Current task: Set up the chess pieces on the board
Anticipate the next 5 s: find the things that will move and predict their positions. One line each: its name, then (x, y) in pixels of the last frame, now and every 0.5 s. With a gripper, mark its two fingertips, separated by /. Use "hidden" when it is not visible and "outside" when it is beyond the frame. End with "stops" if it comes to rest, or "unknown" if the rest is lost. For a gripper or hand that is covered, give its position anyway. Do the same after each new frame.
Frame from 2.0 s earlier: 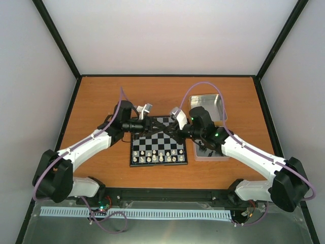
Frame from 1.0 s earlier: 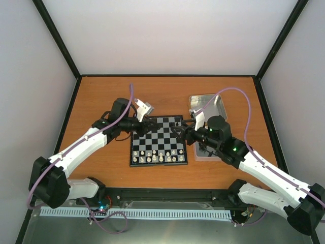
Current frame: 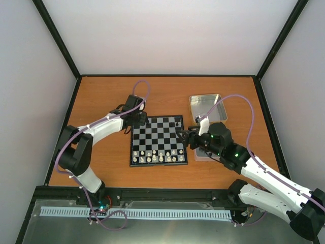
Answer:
left gripper: (147, 119)/(146, 123) (148, 119)/(146, 123) (146, 116)/(144, 121) (142, 109)/(141, 117) (139, 104)/(138, 116) (136, 111)/(134, 124) (136, 115)/(133, 127) (137, 116)/(135, 127) (142, 118)/(139, 129) (148, 119)/(147, 129) (157, 119)/(162, 126)
right gripper: (176, 133)/(188, 128) (176, 133)/(188, 128) (182, 133)/(191, 127) (192, 133)/(197, 124) (201, 133)/(204, 124) (207, 140)/(213, 137) (210, 142)/(217, 142) (210, 140)/(215, 140) (208, 136)/(211, 134) (204, 127)/(206, 125) (198, 114)/(199, 111)

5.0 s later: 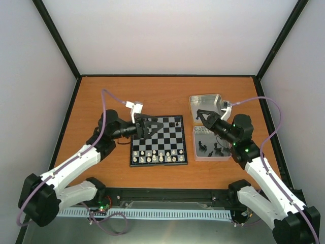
black chess piece: (198, 116) (181, 140) (178, 144) hidden hidden hidden hidden (178, 119) stops
left gripper: (157, 118)/(164, 126) (166, 115)/(164, 125) (159, 119)/(156, 128) (148, 119)/(145, 130) (146, 119)/(144, 131) (142, 120)/(141, 133) (132, 123)/(131, 137) (132, 126)/(131, 139) stops
right gripper: (197, 113)/(199, 110) (193, 112)/(194, 109) (186, 132)/(190, 128) (175, 145)/(182, 143) (176, 145)/(179, 145) (173, 140)/(177, 140) (174, 122)/(178, 122) (176, 119)/(179, 119) (175, 119)/(180, 119) (177, 113)/(183, 113) (196, 124)/(202, 124)

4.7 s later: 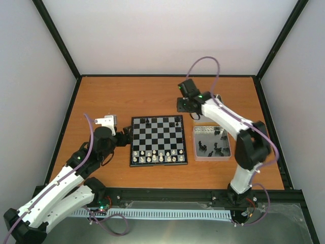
small black chess pawn: (215, 145) (215, 145) hidden hidden hidden hidden hidden (189, 127) (171, 126) (168, 125) (166, 122)
left gripper: (133, 126)/(132, 139) (135, 125)/(133, 138) (139, 123)/(138, 136) (139, 123)/(138, 136) (139, 122)/(138, 135) (139, 122)/(138, 135) (144, 123)/(147, 133) (153, 125)/(159, 129) (164, 126)/(169, 129) stops
right gripper: (178, 110)/(184, 110) (207, 134)/(214, 134) (211, 146)/(218, 145) (212, 146)/(218, 145) (213, 146)/(217, 145) (214, 146)/(217, 145) (203, 136)/(205, 134) (188, 125)/(189, 122) (170, 125)/(172, 122) (167, 124)/(169, 122) (165, 122)/(166, 119)

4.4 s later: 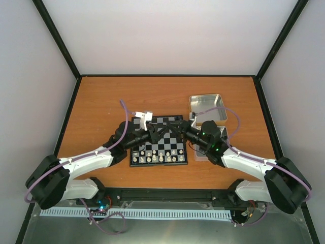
small black chess pawn: (168, 125) (166, 123) (164, 120) (164, 133) (164, 135) (164, 131) (164, 126) (163, 125) (158, 121) (150, 113) hidden
left gripper: (166, 126)/(169, 128) (166, 126)/(169, 129) (166, 127)/(169, 130) (164, 133)/(165, 137) (164, 134)/(165, 138) (154, 127)/(158, 138) (159, 126)/(162, 128) (160, 124)/(162, 126) (157, 120)/(159, 122) (149, 116)/(149, 119) (147, 125)/(146, 129)
right gripper: (167, 125)/(169, 122) (165, 122)/(167, 119) (162, 120)/(164, 117) (163, 133)/(165, 130) (163, 135)/(165, 132) (163, 130)/(165, 127) (163, 124)/(164, 122) (162, 124)/(164, 121) (166, 124)/(167, 119) (177, 127)/(179, 120) (189, 135)/(186, 126)

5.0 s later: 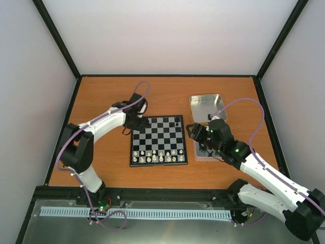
tall black chess piece: (200, 145) hidden hidden hidden (200, 145) (200, 145) hidden hidden (184, 125) (172, 124) (170, 124)
left gripper: (150, 124)/(149, 127) (144, 124)/(142, 127) (138, 125)/(136, 127) (141, 117)/(140, 123) (145, 113)/(143, 123) (147, 120)/(145, 128) (147, 119)/(148, 127) (151, 119)/(155, 125) (161, 122)/(165, 126) (169, 126)/(172, 129) (170, 127)/(172, 130)
right gripper: (189, 136)/(186, 126) (189, 137)/(186, 127) (189, 139)/(186, 129) (195, 138)/(196, 127) (199, 138)/(204, 130) (197, 142)/(203, 141) (197, 141)/(200, 140) (194, 132)/(196, 130) (183, 122)/(185, 119) (171, 121)/(173, 118) (168, 121)/(170, 118)

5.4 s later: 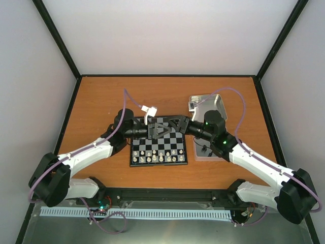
tall black chess piece: (170, 124) (167, 128) (163, 133) (161, 135) (161, 133) (165, 127) (163, 129) hidden hidden hidden (154, 121)
left gripper: (170, 128)/(172, 130) (165, 130)/(167, 134) (162, 135)/(164, 141) (161, 136)/(163, 141) (159, 130)/(163, 139) (143, 121)/(144, 135) (130, 121)/(125, 138) stops
right gripper: (168, 122)/(170, 119) (166, 125)/(167, 122) (162, 131)/(164, 127) (161, 134)/(162, 131) (161, 131)/(163, 128) (165, 126)/(166, 123) (161, 130)/(163, 128) (154, 131)/(157, 129) (152, 127)/(155, 126) (151, 123)/(155, 122) (151, 121)/(157, 120)

